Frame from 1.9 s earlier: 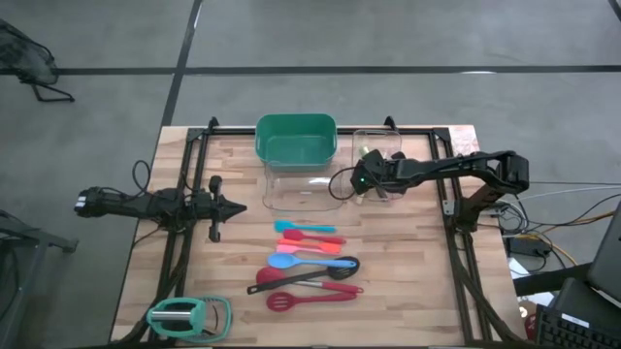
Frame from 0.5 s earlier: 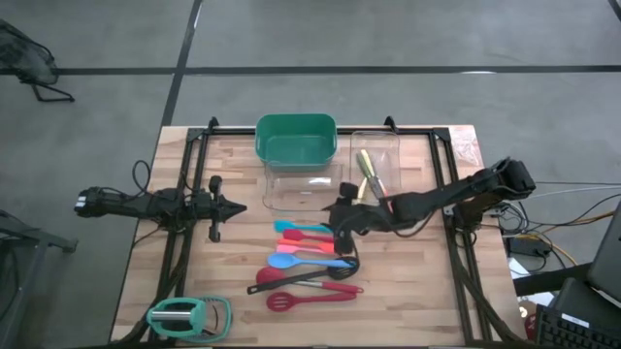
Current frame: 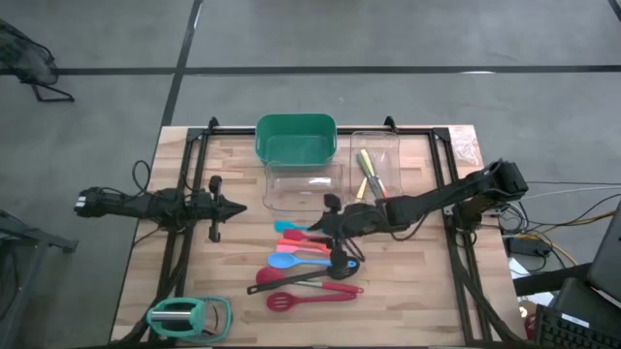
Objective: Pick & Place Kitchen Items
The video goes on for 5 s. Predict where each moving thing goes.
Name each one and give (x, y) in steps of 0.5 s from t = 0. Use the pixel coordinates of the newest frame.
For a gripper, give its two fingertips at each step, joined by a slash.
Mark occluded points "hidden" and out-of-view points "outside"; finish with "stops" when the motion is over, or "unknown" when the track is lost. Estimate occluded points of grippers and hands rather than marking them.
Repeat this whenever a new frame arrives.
black slotted spoon: (310, 275) (310, 275) (310, 275) (310, 275) (310, 275) (310, 276) (309, 275) (309, 258) (309, 237) (303, 193) (291, 136)
robot's right gripper: (307, 240)/(307, 232) (289, 266)/(287, 256) (299, 282)/(298, 269) (303, 282)/(302, 272) (304, 283)/(304, 275) (305, 281)/(305, 276) (304, 279)/(304, 274) (304, 276)/(303, 271) (309, 255)/(309, 250) (300, 196)/(300, 191) (285, 133)/(286, 129)

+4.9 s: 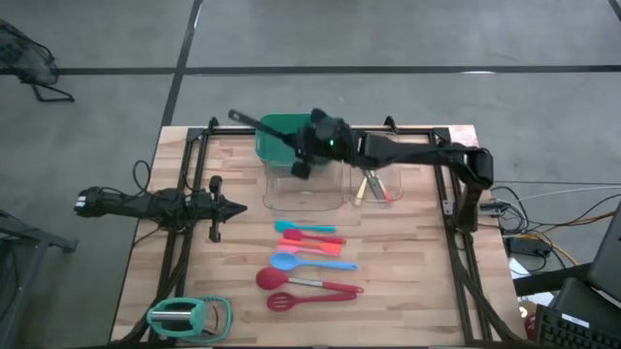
black slotted spoon: (290, 140) (293, 122) (294, 131) (292, 139) stops
robot's right gripper: (285, 141)/(287, 136) (289, 124)/(291, 120) (290, 132)/(292, 129) (293, 141)/(296, 137) (294, 140)/(295, 138) (282, 176)/(284, 169) (282, 253)/(282, 238) (293, 282)/(293, 270) (294, 289)/(296, 274) (296, 288)/(298, 277) (299, 277)/(300, 273)

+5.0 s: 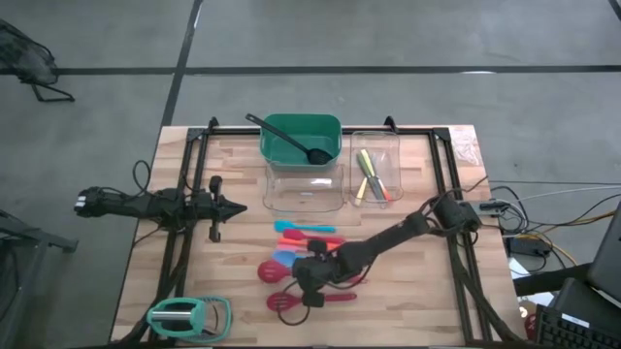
red spoon with metal shaft: (308, 275) (301, 250) (297, 213) (293, 170) (290, 132) (291, 118) (291, 124) (290, 129) stops
robot's right gripper: (299, 277)/(300, 273) (293, 252)/(294, 247) (292, 214)/(293, 209) (285, 172)/(287, 167) (280, 127)/(282, 123) (284, 115)/(286, 112) (283, 119)/(285, 116) (285, 127)/(287, 124) (286, 128)/(290, 124) (281, 137)/(283, 133) (265, 194)/(267, 184)

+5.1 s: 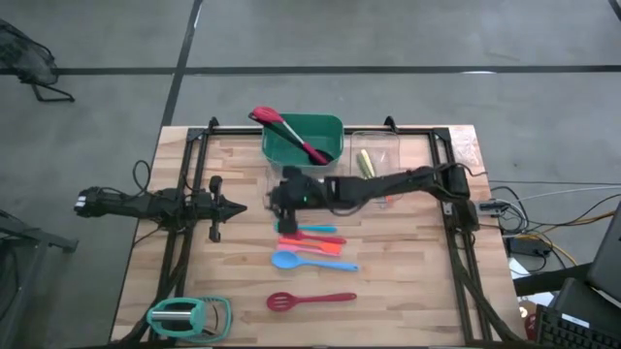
blue spoon: (310, 262) (310, 262) (310, 262) (310, 262) (310, 262) (309, 262) (298, 251) (286, 200) (292, 141) (297, 123) (300, 132)
robot's right gripper: (265, 206)/(267, 195) (277, 250)/(277, 238) (296, 266)/(297, 257) (304, 267)/(305, 260) (308, 268)/(310, 260) (308, 265)/(309, 264) (298, 259)/(298, 256) (285, 198)/(286, 196) (284, 132)/(285, 130) (300, 122)/(301, 121) (303, 135)/(304, 134)

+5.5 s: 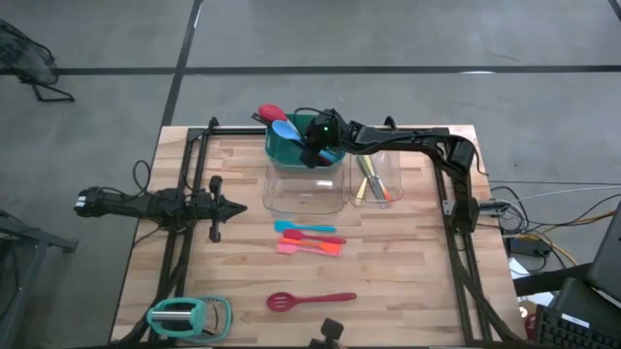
dark red slotted spoon: (308, 300) (308, 300) (308, 300) (308, 300) (308, 300) (308, 298) (308, 282) (308, 243) (301, 184) (302, 135) (304, 136)
robot's right gripper: (300, 140)/(301, 138) (287, 152)/(289, 148) (276, 235)/(276, 222) (290, 289)/(290, 275) (299, 303)/(299, 292) (303, 302)/(303, 294) (299, 282)/(299, 280) (302, 242)/(302, 239) (298, 179)/(298, 176) (297, 134)/(298, 132) (301, 139)/(302, 136)

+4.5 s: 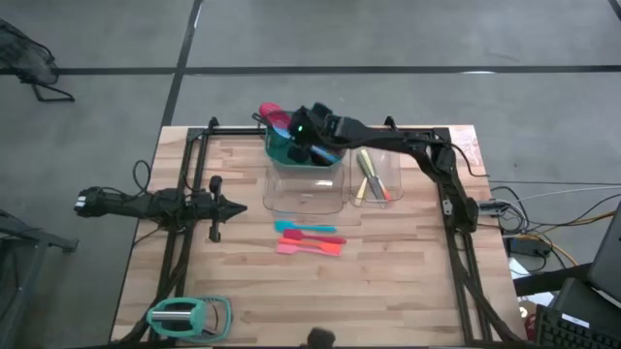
robot's left gripper: (246, 208)/(246, 209) (246, 208)/(246, 209) (246, 208)/(246, 209) (246, 208)/(246, 209) (246, 208)/(246, 209) (246, 208)/(246, 209) (246, 208)/(246, 209) (240, 202)/(240, 202) (247, 202)/(246, 203) (279, 220)/(278, 234) (294, 245)/(293, 261)
robot's right gripper: (297, 134)/(298, 132) (301, 139)/(302, 136) (300, 143)/(304, 135) (301, 151)/(302, 144) (310, 153)/(310, 153) (349, 182)/(349, 182) (377, 191)/(377, 191) stops

